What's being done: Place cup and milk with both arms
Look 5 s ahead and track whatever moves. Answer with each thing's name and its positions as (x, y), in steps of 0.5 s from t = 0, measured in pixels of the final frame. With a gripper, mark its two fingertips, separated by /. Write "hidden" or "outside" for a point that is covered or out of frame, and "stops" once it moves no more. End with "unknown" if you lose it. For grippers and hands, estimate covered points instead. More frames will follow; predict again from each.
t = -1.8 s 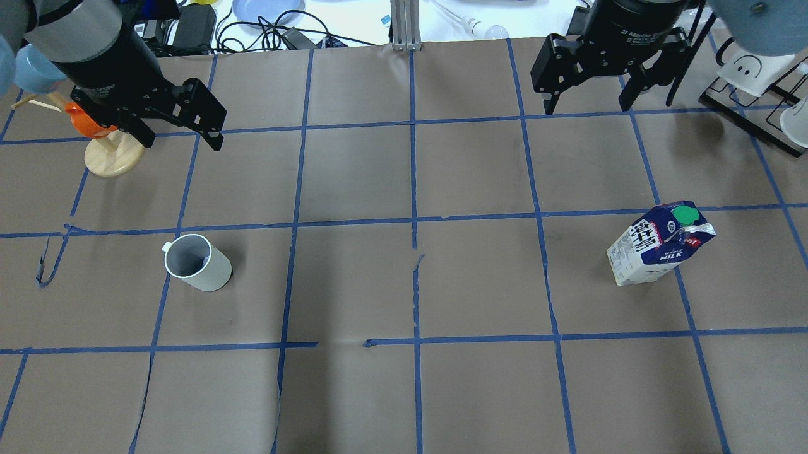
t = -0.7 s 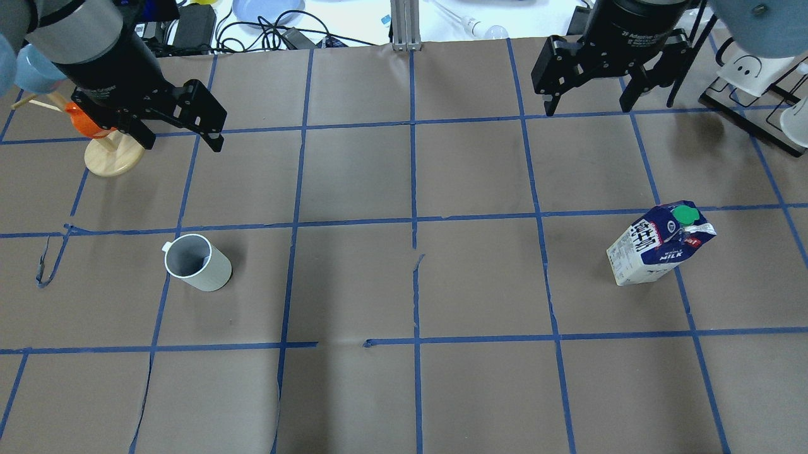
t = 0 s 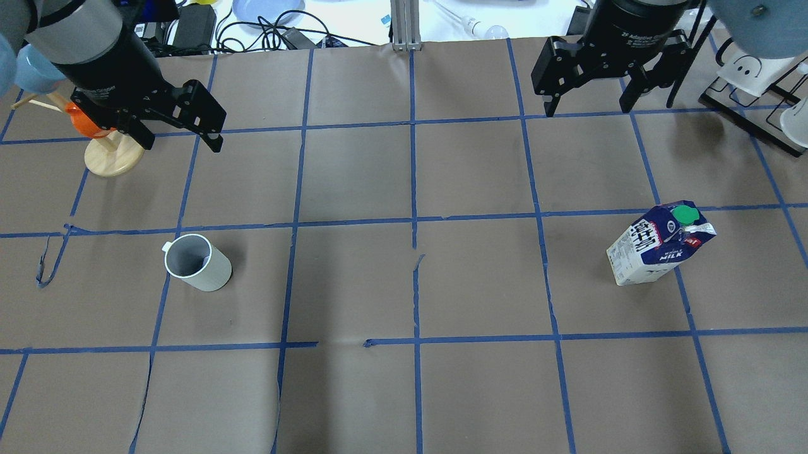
white mug: (198, 262) (198, 262) (198, 262) (198, 262) (198, 262) (198, 262) (198, 262) (198, 262) (198, 262) (204, 246) (220, 202)
robot's left gripper: (154, 145)/(217, 146) (152, 144)/(215, 146) (148, 146)/(212, 147) (125, 169)/(188, 166) (94, 217)/(155, 204) (120, 250)/(174, 233) (129, 269)/(179, 248) (140, 280)/(188, 258) (150, 280)/(194, 259) (175, 269)/(180, 266) (178, 224)/(181, 222)

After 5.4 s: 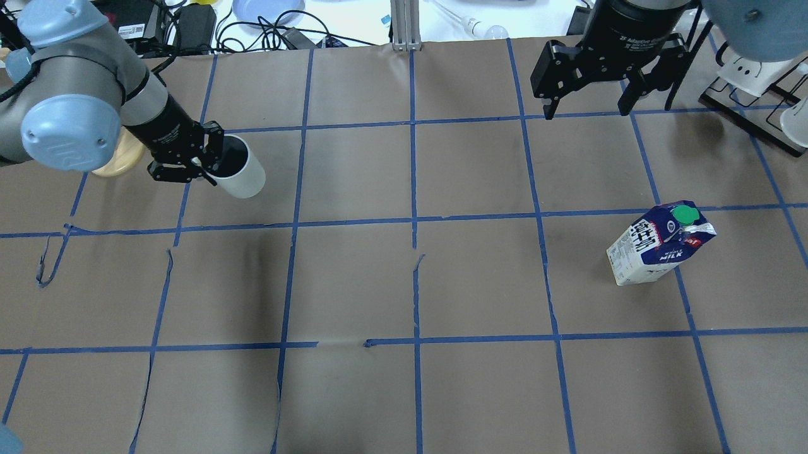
white mug: (234, 166) (298, 154) (353, 163) (398, 175) (407, 186) stops
robot's left gripper: (212, 183)/(214, 181) (279, 168)/(281, 166) (344, 181)/(345, 179) (386, 191)/(387, 189) (396, 201)/(398, 199) (388, 204)/(405, 182) (333, 173)/(371, 142) (233, 117)/(288, 98) (181, 131)/(239, 119) (168, 154)/(228, 142) (160, 159)/(222, 146)
robot's right gripper: (550, 113)/(619, 110) (550, 114)/(619, 110) (550, 114)/(619, 111) (549, 114)/(618, 111) (549, 115)/(617, 111) (550, 115)/(617, 110) (570, 131)/(633, 124) (641, 170)/(698, 162) (660, 217)/(710, 210) (659, 229)/(692, 225) (666, 218)/(688, 216)

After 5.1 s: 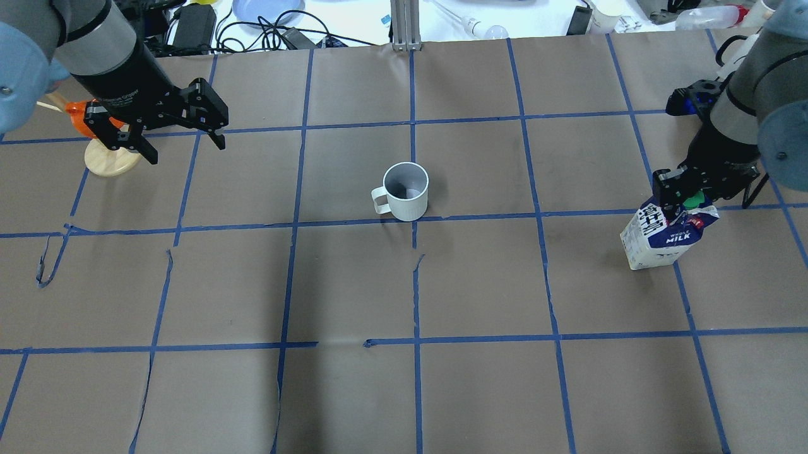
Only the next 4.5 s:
blue and white milk carton: (668, 231) (582, 200) (495, 168) (461, 174) stops
robot's right gripper: (665, 213)/(685, 210) (592, 161)/(611, 160) (488, 138)/(505, 138) (454, 157)/(471, 157) (444, 155)/(483, 156) (472, 125)/(528, 124) (518, 122)/(584, 115) (542, 141)/(611, 133) stops

